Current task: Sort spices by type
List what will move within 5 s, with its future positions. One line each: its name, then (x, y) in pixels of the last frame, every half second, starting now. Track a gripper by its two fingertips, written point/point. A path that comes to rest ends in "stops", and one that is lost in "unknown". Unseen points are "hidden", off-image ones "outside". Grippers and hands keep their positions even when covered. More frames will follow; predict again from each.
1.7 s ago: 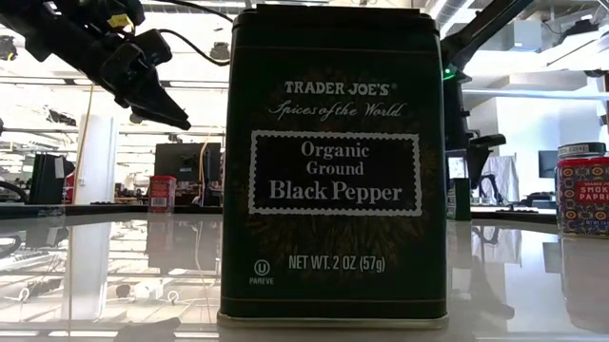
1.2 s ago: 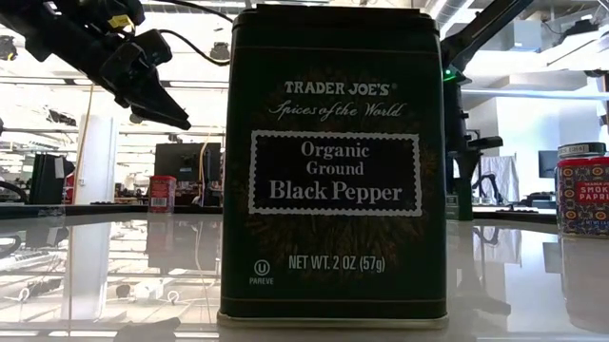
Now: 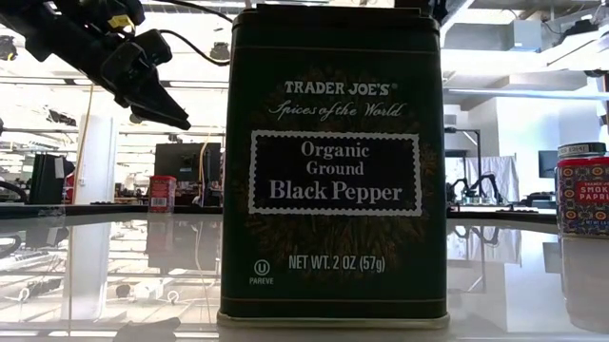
right gripper: (376, 119)/(400, 121) (348, 135)/(373, 136) (331, 161)/(358, 161) (327, 178)/(354, 178) (326, 183)/(354, 183) (326, 185)/(354, 185) (326, 185)/(354, 185) (326, 185)/(354, 185) (326, 185)/(354, 185) (326, 185)/(354, 185) (331, 183)/(361, 183)

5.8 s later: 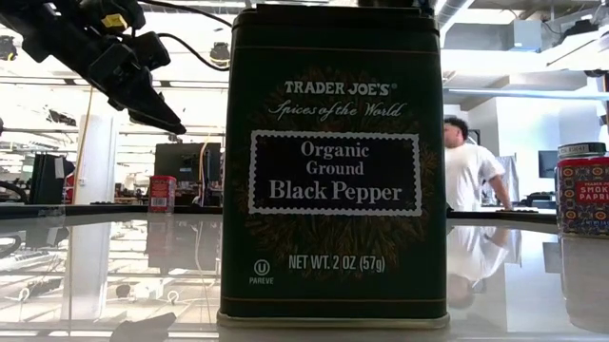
left gripper: (185, 132)/(180, 123) (184, 134)/(180, 124) (184, 134)/(180, 124) (183, 134)/(179, 124) (183, 134)/(179, 124) (198, 113)/(200, 103) (210, 95)/(219, 85) (215, 87)/(228, 80) (218, 77)/(234, 66) (221, 62)/(232, 44) (222, 56)/(230, 37)
right gripper: (338, 181)/(371, 181) (357, 166)/(395, 169) (366, 138)/(404, 143) (371, 123)/(409, 128) (368, 120)/(406, 125) (358, 113)/(396, 118) (354, 107)/(392, 112) (357, 105)/(395, 109) (390, 103)/(423, 107) (465, 96)/(479, 105) (554, 105)/(564, 114)

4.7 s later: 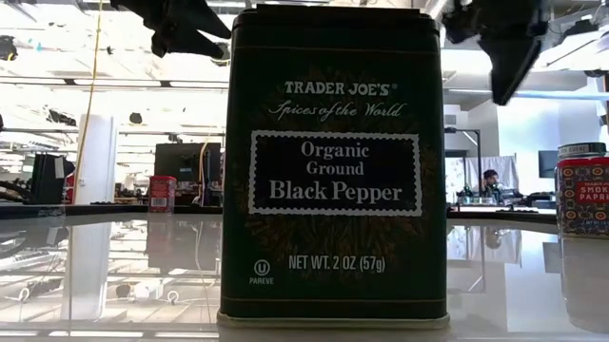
red smoked paprika tin: (585, 197) (585, 197) (585, 197) (585, 197) (585, 197) (585, 197) (581, 197) (577, 197) (570, 189) (503, 99) (445, 48)
left gripper: (223, 56)/(231, 35) (221, 57)/(229, 40) (218, 62)/(225, 46) (218, 63)/(225, 48) (218, 63)/(225, 48) (218, 63)/(225, 48) (218, 63)/(225, 48) (218, 63)/(225, 48) (218, 63)/(225, 48) (210, 39)/(207, 18) (151, 42)/(185, 29)
right gripper: (495, 94)/(501, 105) (574, 108)/(585, 117) (574, 104)/(589, 116) (578, 101)/(606, 114) (607, 105)/(607, 119) outside outside outside (572, 170)/(566, 176) (526, 75)/(497, 81) (469, 18)/(431, 18)

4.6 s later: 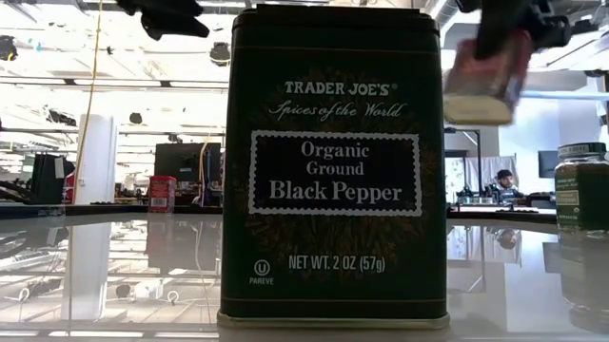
red smoked paprika tin: (487, 79) (435, 40) hidden hidden hidden hidden hidden hidden hidden hidden hidden
left gripper: (208, 33)/(203, 10) (136, 45)/(181, 33) (132, 49)/(180, 30) (127, 53)/(180, 26) stops
right gripper: (516, 53)/(481, 59) (457, 10)/(419, 8) outside outside outside outside outside outside outside outside outside

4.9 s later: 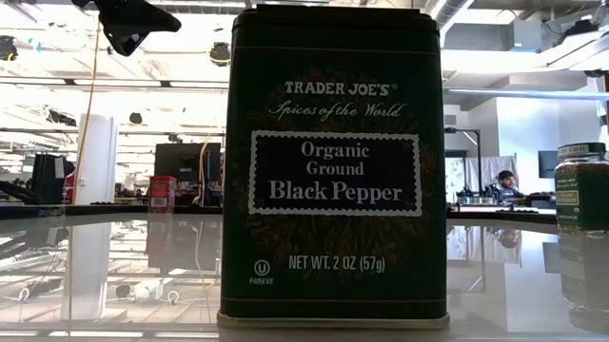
left gripper: (127, 54)/(181, 26) (127, 54)/(181, 26) (127, 54)/(181, 26) (127, 54)/(181, 26) (128, 53)/(182, 27) (130, 52)/(184, 30) (128, 54)/(186, 34) (128, 52)/(177, 35) (128, 44)/(152, 31) (128, 37)/(131, 28) outside
right gripper: outside outside outside outside outside outside outside (445, 66)/(483, 93) (458, 61)/(490, 89) (468, 56)/(496, 86) (471, 56)/(494, 85)

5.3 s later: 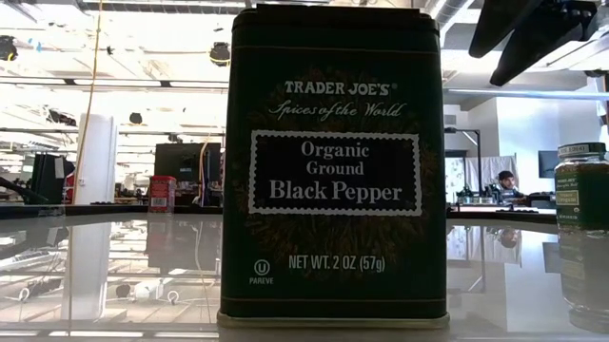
left gripper: outside outside outside outside outside outside (293, 136)/(319, 132) (328, 170)/(358, 167) (343, 183)/(373, 181) (342, 185)/(375, 183) (339, 185)/(381, 183)
right gripper: (473, 56)/(494, 85) (473, 56)/(494, 85) (474, 55)/(495, 84) (477, 54)/(497, 82) (479, 53)/(496, 81) (474, 47)/(492, 78) (457, 45)/(480, 79) (441, 53)/(468, 83) stops

